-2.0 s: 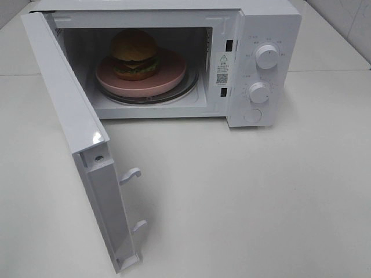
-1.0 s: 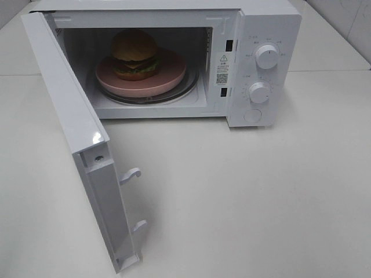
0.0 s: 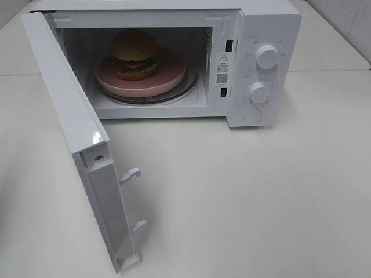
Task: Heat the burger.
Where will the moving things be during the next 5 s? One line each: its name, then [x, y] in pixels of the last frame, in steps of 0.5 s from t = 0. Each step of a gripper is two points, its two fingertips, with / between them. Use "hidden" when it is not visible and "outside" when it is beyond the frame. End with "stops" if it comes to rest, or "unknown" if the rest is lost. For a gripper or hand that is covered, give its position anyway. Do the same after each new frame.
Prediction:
white microwave door: [79, 131] [79, 131] [79, 131] [79, 131] [103, 121] [136, 92] [141, 76] [141, 76] [141, 75] stops
left gripper: outside outside outside [24, 94]/[27, 101] [57, 90]/[61, 97] [75, 78]/[78, 85] [86, 66]/[90, 72] [88, 52]/[91, 58] [105, 54]/[109, 60] [123, 56]/[126, 61] [163, 46]/[165, 52]

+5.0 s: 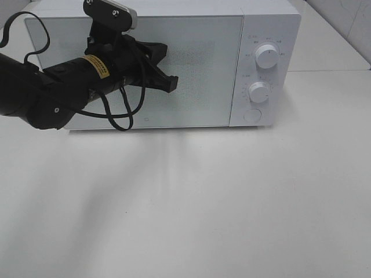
left gripper: [163, 46]/[165, 52] [157, 22]/[159, 28] [107, 6]/[115, 12] [57, 27]/[66, 32] [48, 45]/[60, 50] outside outside outside outside outside outside

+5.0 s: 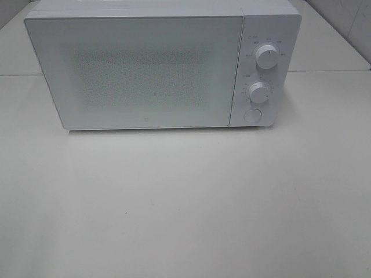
right gripper: outside outside outside outside outside outside [354, 45]/[370, 49] [311, 95]/[351, 97] [268, 108]/[311, 111] [248, 91]/[289, 94] [239, 89]/[279, 92]

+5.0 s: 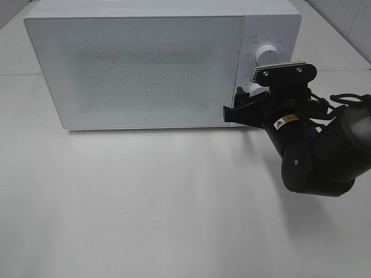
right gripper: [239, 89]/[279, 92] [236, 90]/[276, 93] [234, 89]/[274, 92] [234, 89]/[274, 92] [245, 89]/[270, 92] [248, 88]/[269, 94] [252, 87]/[265, 97] [258, 84]/[259, 100] [261, 83]/[255, 103] [254, 81]/[247, 106] [254, 79]/[247, 112]

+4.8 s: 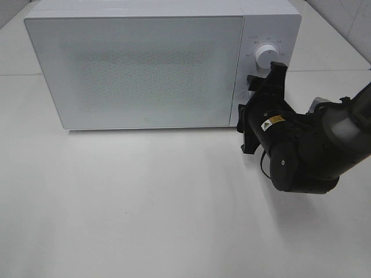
right gripper: [250, 79]/[242, 108] [260, 79]/[253, 117] [267, 80]/[265, 108] [276, 84]/[282, 93] [279, 80]/[293, 84] [278, 80]/[296, 81] [300, 83]/[316, 83] [327, 87]/[342, 84] outside outside outside

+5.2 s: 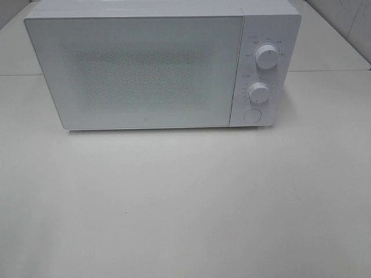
right gripper: outside outside outside outside outside outside outside outside outside [343, 104]/[350, 96] [319, 104]/[327, 98]

